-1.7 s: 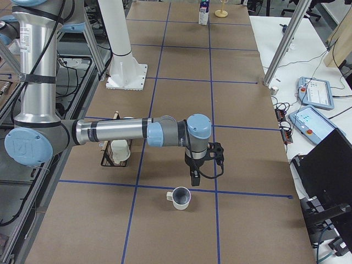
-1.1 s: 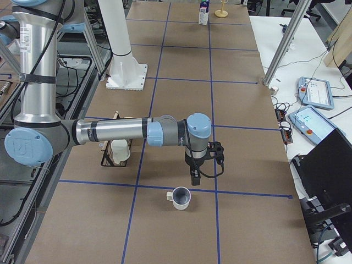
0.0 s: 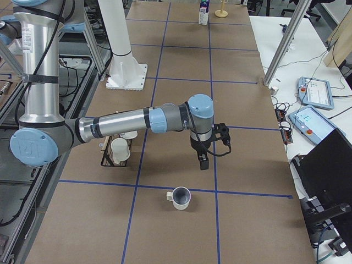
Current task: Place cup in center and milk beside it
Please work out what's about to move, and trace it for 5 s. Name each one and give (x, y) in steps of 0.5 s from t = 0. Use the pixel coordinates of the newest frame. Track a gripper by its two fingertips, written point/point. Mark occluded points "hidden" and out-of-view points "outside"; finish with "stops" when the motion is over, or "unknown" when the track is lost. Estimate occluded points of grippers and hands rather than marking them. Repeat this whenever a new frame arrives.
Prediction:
white mug with dark interior: (180, 199) (180, 199) (180, 199) (180, 199) (180, 199) (180, 199) (188, 175) (200, 138) (212, 102) (202, 84) (190, 72)
robot's right gripper: (198, 151)/(203, 168) (194, 153)/(199, 170) (183, 168)/(188, 184) (179, 176)/(183, 190) (177, 185)/(180, 197) (177, 192)/(178, 193) (189, 172)/(190, 173) (210, 134)/(211, 135) (212, 95)/(212, 96) (199, 75)/(199, 75) (188, 68)/(188, 69)

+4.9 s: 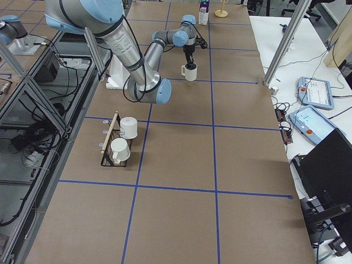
robot's left gripper: outside outside outside outside outside outside outside outside outside outside/(208, 0) outside/(204, 3)
robot's right gripper: (189, 68)/(189, 69) (185, 71)/(186, 71) (185, 69)/(186, 71) (192, 55)/(196, 63) (214, 59)/(218, 69) (220, 103)/(228, 115) (197, 155)/(203, 171) (172, 177)/(174, 195) stops

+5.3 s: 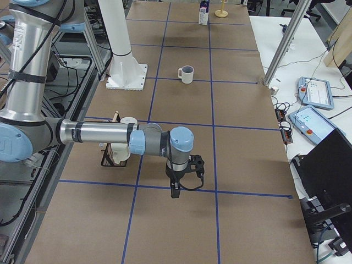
blue and white milk carton: (203, 12) (203, 12) (203, 12) (203, 14) (203, 17) (202, 20) (199, 28) (193, 41) (189, 53) (188, 56) (187, 59)
robot's left gripper: (205, 1)/(203, 5) (205, 5)/(203, 9) (205, 7)/(203, 11) (205, 8)/(203, 11) (206, 5)/(204, 7) (205, 7)/(205, 9) (201, 19)/(201, 21) (193, 34)/(193, 37) (190, 45)/(191, 49) (189, 51)/(190, 55) (189, 52)/(189, 56)

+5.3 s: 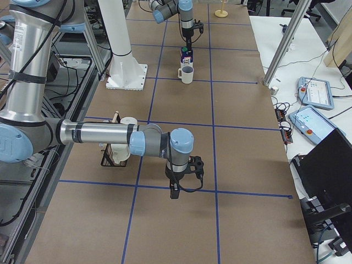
robot's left gripper: (189, 48)/(190, 55) (192, 41)/(191, 48) (200, 26)/(197, 33) (207, 8)/(204, 14) outside/(202, 5) outside/(196, 4) outside stops

